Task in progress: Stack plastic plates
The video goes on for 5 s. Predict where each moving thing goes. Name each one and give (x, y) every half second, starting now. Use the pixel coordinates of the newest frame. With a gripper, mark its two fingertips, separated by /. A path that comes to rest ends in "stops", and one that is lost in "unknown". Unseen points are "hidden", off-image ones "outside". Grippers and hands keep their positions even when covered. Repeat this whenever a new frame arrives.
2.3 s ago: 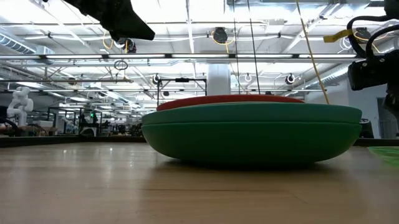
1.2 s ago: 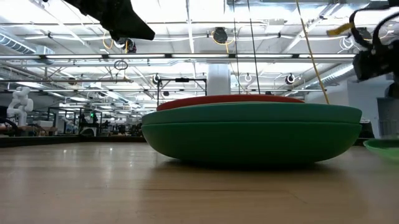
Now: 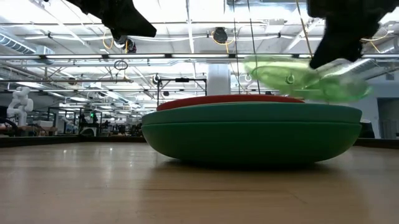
robot's right gripper: (313, 64)/(313, 64) (279, 76)/(279, 77) (272, 71)/(274, 75) (264, 93)/(266, 95) (245, 84)/(247, 86) (262, 101)/(265, 100) (254, 98)/(256, 98) (256, 101)/(259, 99) (250, 107)/(252, 107) (249, 99)/(249, 99) (256, 113)/(256, 113)

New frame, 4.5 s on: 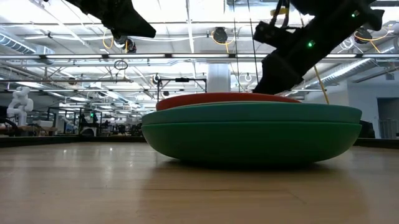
robot's left gripper: (155, 35)/(156, 33) (155, 35)/(156, 33) (155, 35)/(156, 33) (156, 35)/(156, 33) (156, 35)/(156, 33) (153, 12)/(152, 10) (146, 17)/(145, 15) (128, 42)/(127, 40) (104, 36)/(102, 32) (97, 52)/(95, 48) (97, 53)/(95, 50)
robot's right gripper: (249, 99)/(249, 99) (256, 113)/(256, 113) (251, 106)/(251, 106) (252, 116)/(252, 116) (244, 107)/(244, 107) (255, 62)/(255, 62) (281, 57)/(281, 57) (296, 62)/(296, 62) (308, 51)/(308, 51) (318, 47)/(318, 47) (318, 54)/(317, 54)

